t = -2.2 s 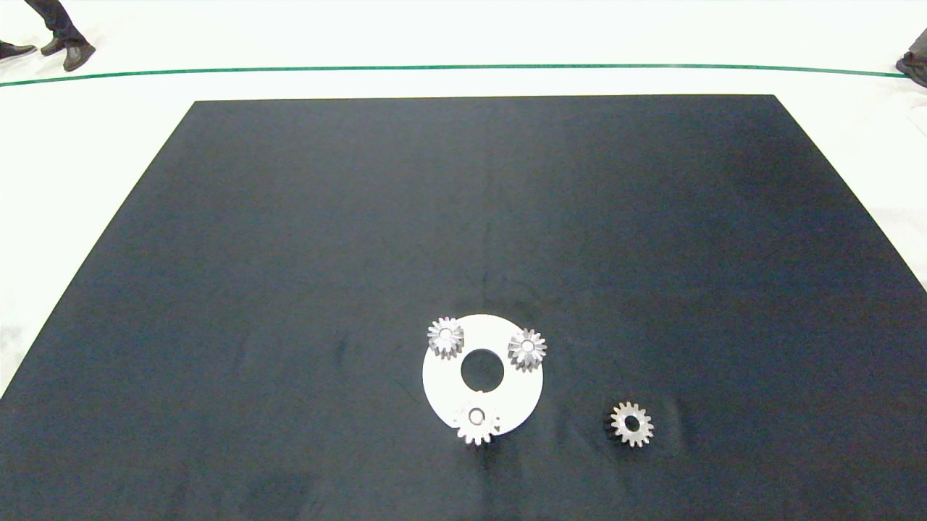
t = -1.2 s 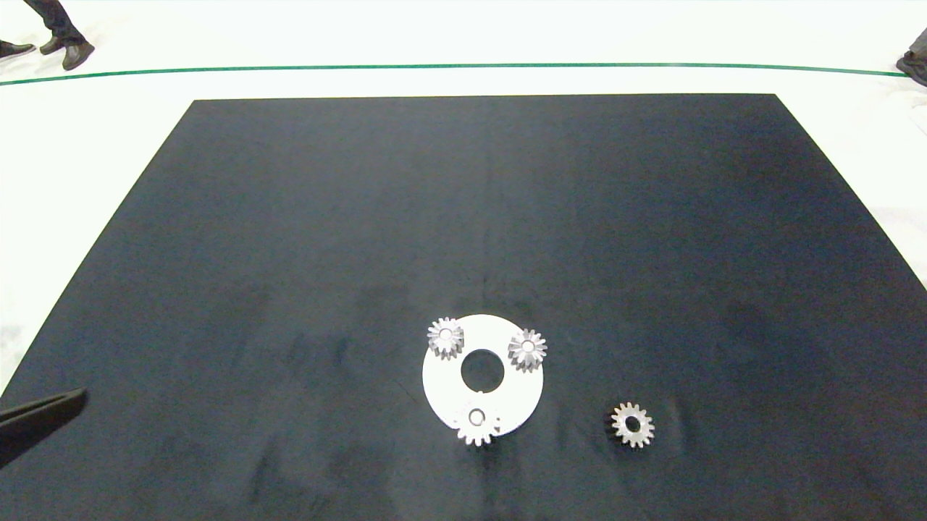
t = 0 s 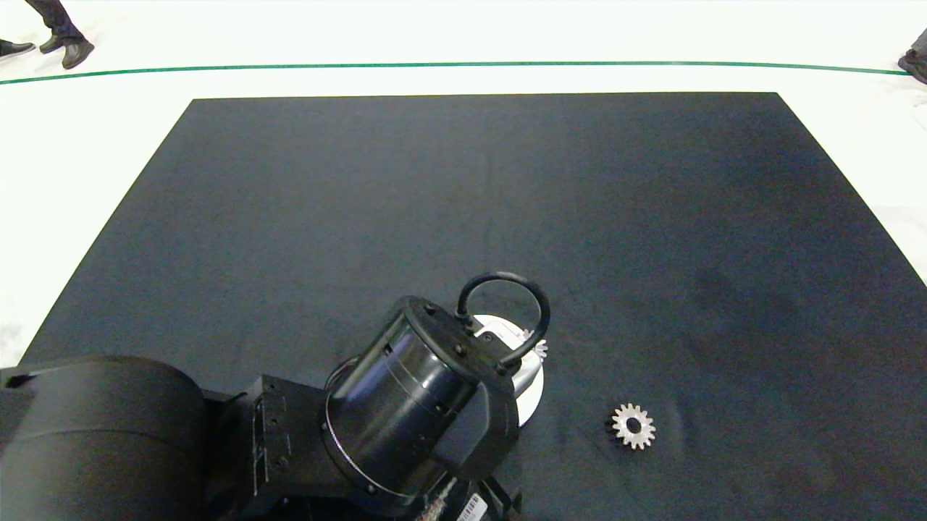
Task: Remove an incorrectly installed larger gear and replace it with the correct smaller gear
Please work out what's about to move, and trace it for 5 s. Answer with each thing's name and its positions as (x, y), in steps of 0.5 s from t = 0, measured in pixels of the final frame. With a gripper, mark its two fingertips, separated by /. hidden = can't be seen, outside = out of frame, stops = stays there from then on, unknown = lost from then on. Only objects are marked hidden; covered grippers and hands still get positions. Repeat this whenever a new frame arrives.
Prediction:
larger silver gear: hidden hidden hidden (477, 421) (477, 421) hidden hidden hidden (459, 407) (379, 431) (358, 441)

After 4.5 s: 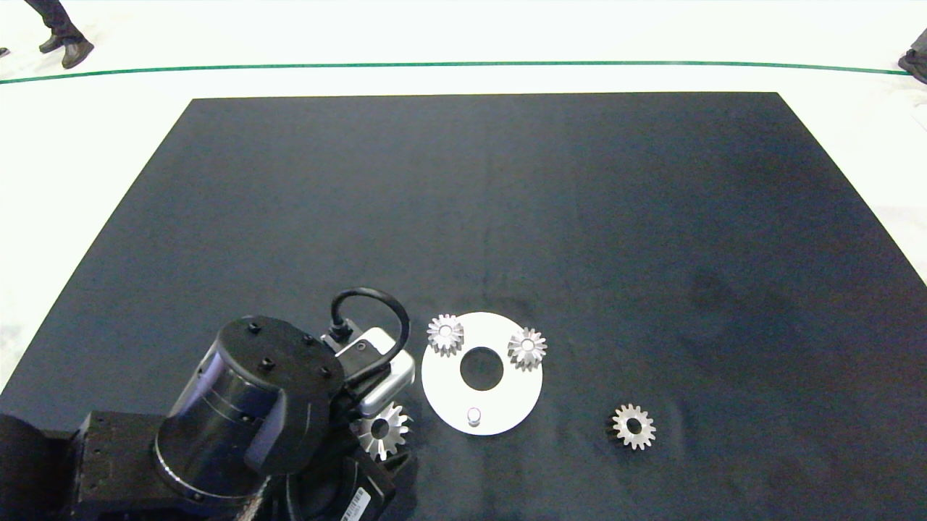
larger silver gear: (381, 430) (360, 440) (339, 450) (330, 456) stops
robot's right gripper: outside outside outside outside outside outside (926, 468)/outside (747, 477)/(775, 368) (653, 474)/(682, 375) (622, 469)/(652, 378) (618, 461)/(646, 383)

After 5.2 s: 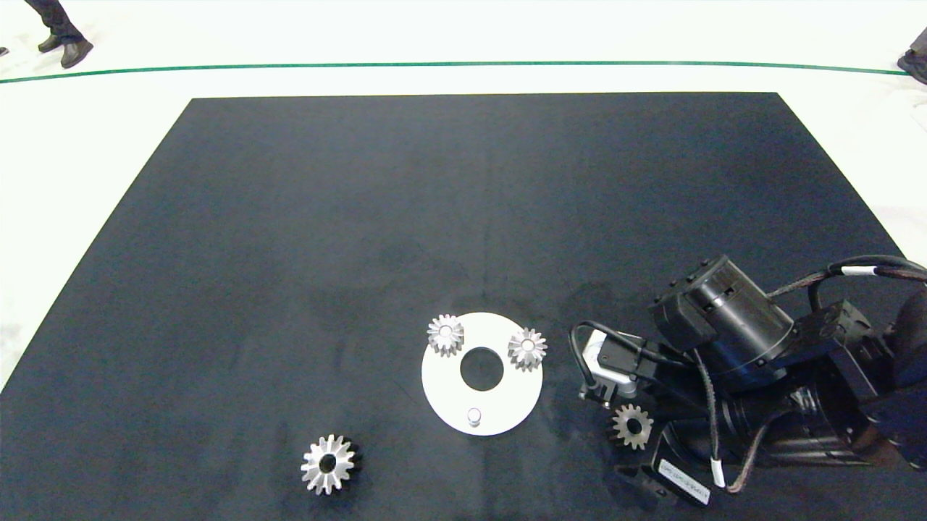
smaller silver gear: (632, 426) (632, 426) (632, 426) (632, 426) (621, 411) (602, 383) (558, 379) (502, 399) (478, 415) stops
robot's right gripper: (618, 459)/(643, 387) (610, 448)/(631, 391) (617, 443)/(633, 399) (622, 438)/(633, 408) (625, 434)/(631, 415) (606, 403)/(613, 381) (549, 385)/(556, 361) (490, 407)/(497, 383) (467, 424)/(475, 401) stops

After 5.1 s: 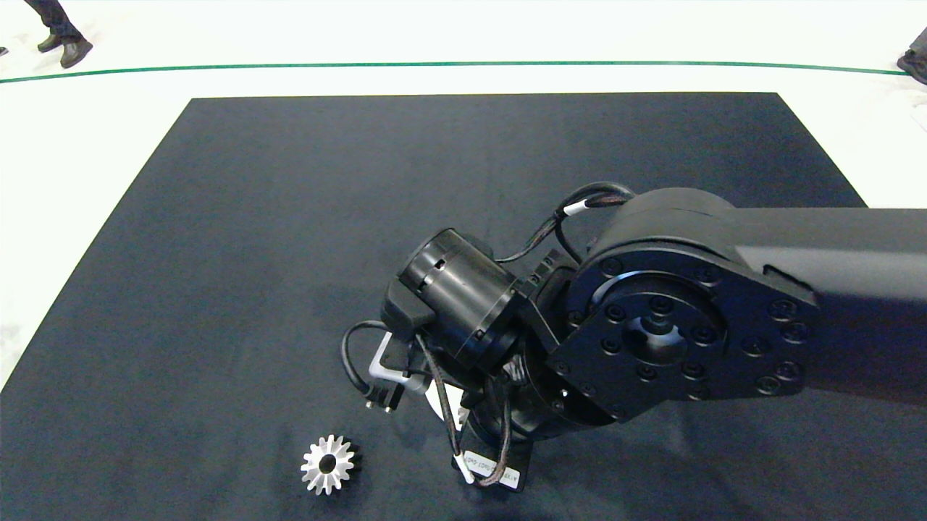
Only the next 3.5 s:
robot's right gripper: (472, 422)/(479, 399) (471, 422)/(478, 400) (469, 423)/(476, 400) (469, 424)/(476, 402) (469, 427)/(476, 405) (456, 471)/(486, 372) (454, 449)/(493, 352) (625, 323)/(696, 232)

